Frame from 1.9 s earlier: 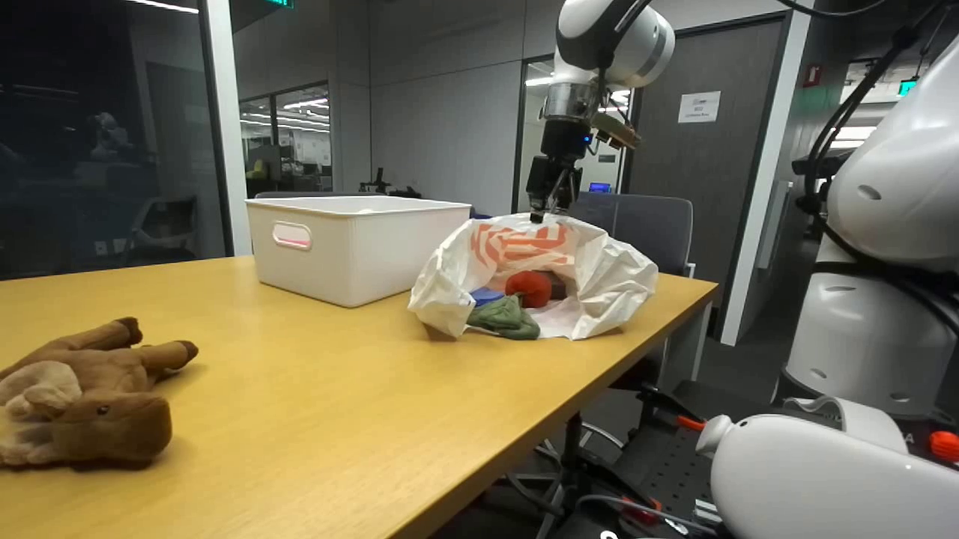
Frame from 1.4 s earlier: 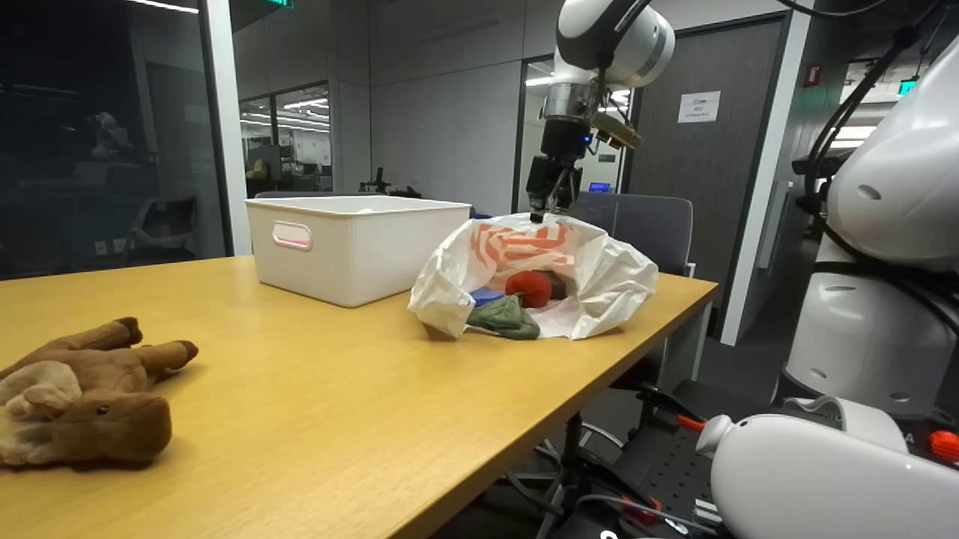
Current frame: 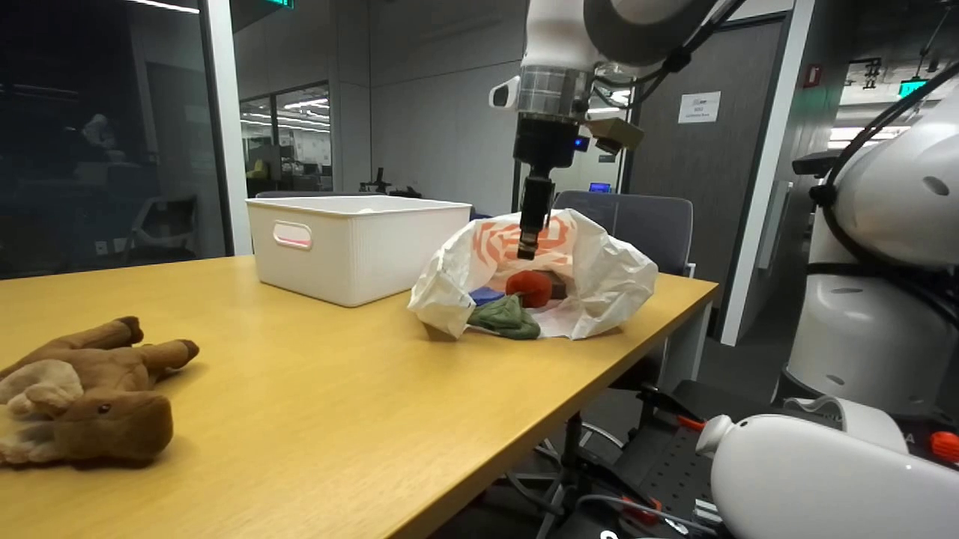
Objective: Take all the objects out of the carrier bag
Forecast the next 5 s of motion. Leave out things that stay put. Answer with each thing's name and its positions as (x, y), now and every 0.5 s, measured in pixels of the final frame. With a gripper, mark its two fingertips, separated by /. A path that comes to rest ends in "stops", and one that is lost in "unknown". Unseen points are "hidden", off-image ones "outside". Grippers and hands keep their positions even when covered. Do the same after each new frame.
red plush radish with green leaves: (512, 305) (512, 306) (512, 307) (513, 303) (517, 295) (505, 283) (482, 268) (417, 266) (341, 296) (328, 337) (333, 346)
gripper: (527, 239)/(525, 258) (521, 270)/(518, 294) (522, 282)/(520, 304) (519, 291)/(518, 301) (520, 280)/(520, 283) (550, 258)/(553, 257) (529, 242)/(536, 241) (408, 228)/(415, 234) (346, 256)/(354, 268) (360, 242)/(373, 266) (472, 237)/(484, 245)

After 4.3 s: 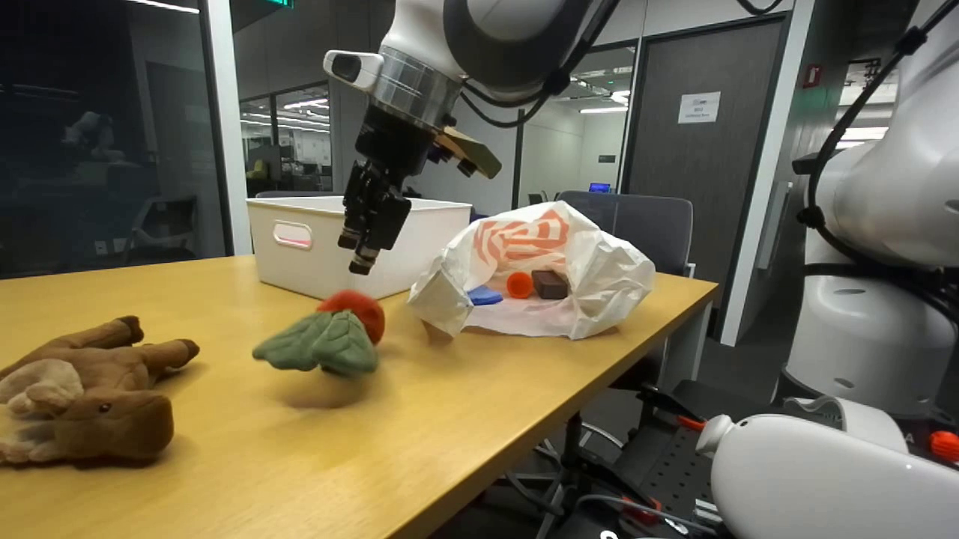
red plush radish with green leaves: (327, 334) (332, 343) (337, 352) (342, 361) stops
gripper: (345, 247)/(358, 271) (432, 235)/(443, 248) (514, 265)/(523, 273) (515, 278)/(510, 290) (498, 277)/(480, 282) (487, 295)/(467, 304) (476, 300)/(464, 310) (477, 294)/(476, 296) (493, 278)/(493, 280) (498, 276)/(494, 292) (493, 275)/(485, 299)

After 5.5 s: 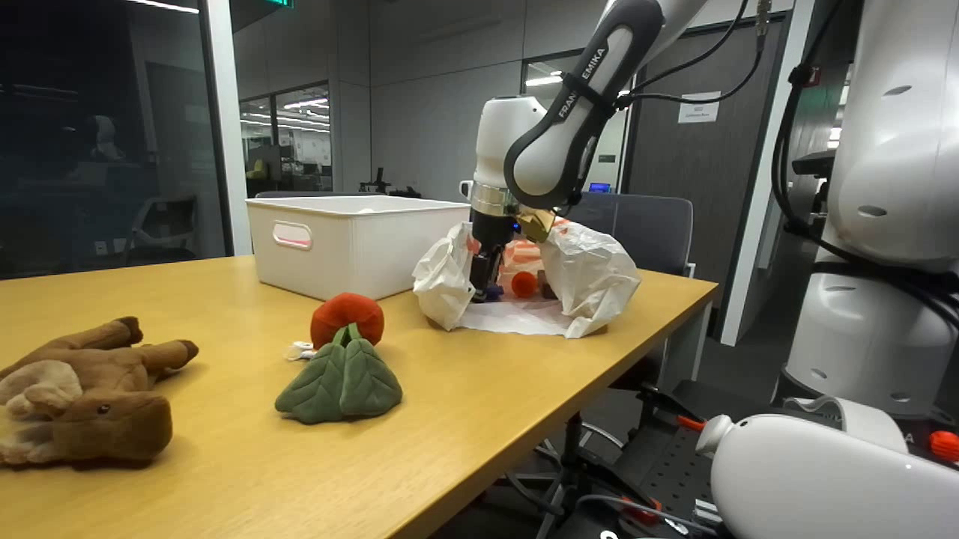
blue sponge: (482, 292) (481, 290) hidden hidden (478, 287) (478, 285) (485, 285) (499, 266) (541, 249) (558, 242) (512, 235)
white plastic carrier bag: (526, 277) (525, 274) (533, 269) (531, 271) (528, 273) (527, 274) (529, 274) (540, 269) (551, 265) (549, 271) (547, 277)
gripper: (490, 281)/(478, 302) (489, 288)/(479, 300) (492, 286)/(489, 291) (502, 270)/(494, 289) (501, 276)/(493, 298) (490, 285)/(487, 293) (494, 285)/(493, 288) (512, 275)/(511, 277) (560, 238)/(561, 241) (587, 230)/(590, 230) (549, 230)/(553, 229)

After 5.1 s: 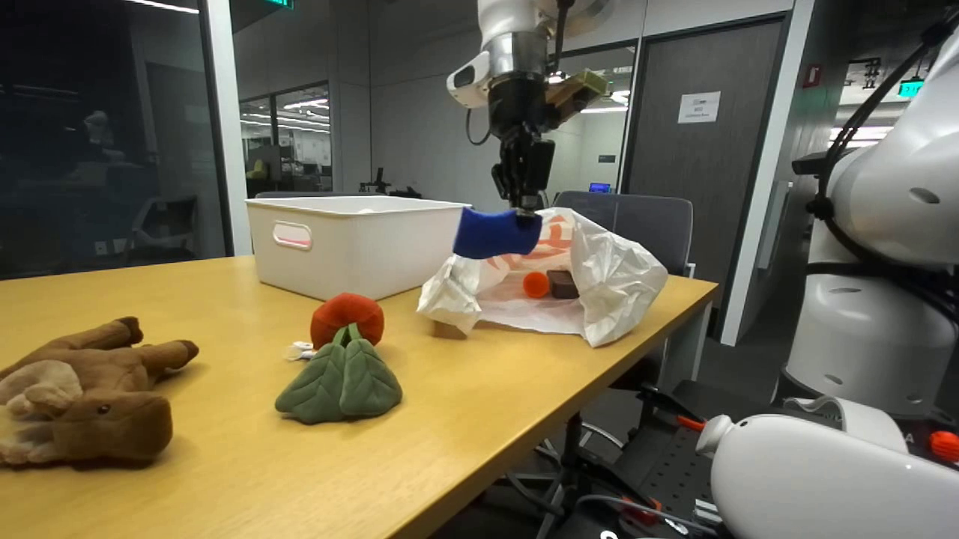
blue sponge: (496, 234) (394, 230) (375, 294) (406, 328) (399, 329) stops
small tub with orange lid: (536, 284) (536, 284) (536, 284) (536, 284) (536, 284) (536, 284) (536, 284) (535, 284) (530, 282) (523, 283) (532, 256)
gripper: (525, 228)/(529, 228) (412, 220)/(415, 221) (379, 239)/(390, 248) (459, 237)/(469, 246) (531, 250)/(539, 252) (529, 259)/(527, 275) (544, 255)/(537, 279) (541, 268)/(531, 290) (542, 277)/(533, 293) (531, 282)/(523, 292) (540, 267)/(536, 269)

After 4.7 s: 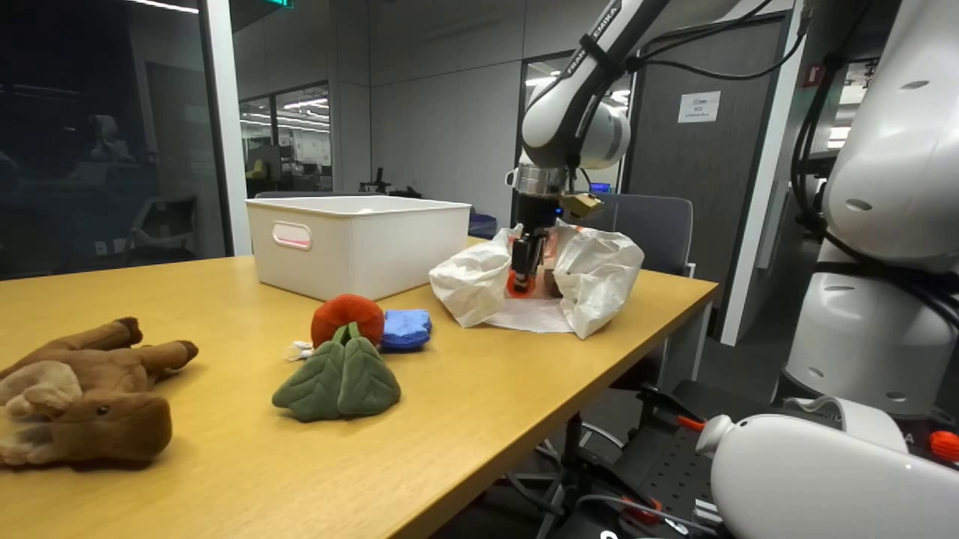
small tub with orange lid: (520, 283) (539, 242) (512, 212) (437, 217) (403, 257) (369, 297) (357, 310) stops
gripper: (529, 283)/(521, 290) (549, 254)/(549, 252) (517, 216)/(530, 213) (407, 212)/(419, 225) (388, 255)/(397, 277) (423, 252)/(428, 272) (459, 231)/(454, 237) (501, 252)/(488, 257) (547, 268)/(525, 278) (557, 278)/(532, 291) (569, 273)/(541, 291)

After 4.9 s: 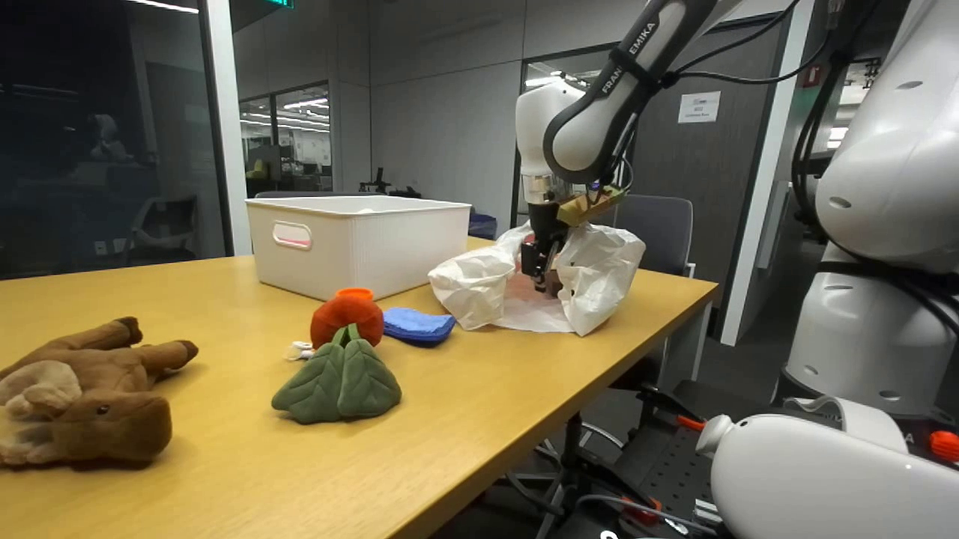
dark brown block: (559, 283) (559, 280) (559, 278) (557, 277) (554, 276) (551, 275) (551, 275) (552, 274) (553, 273) (546, 270) (530, 262)
gripper: (569, 272)/(542, 290) (568, 277)/(536, 291) (575, 280)/(542, 290) (557, 283)/(545, 287) (531, 269)/(531, 270) (534, 258)/(525, 259) (558, 263)/(532, 271) (562, 270)/(531, 278) (567, 282)/(538, 288) (548, 283)/(538, 286) (538, 275)/(528, 278)

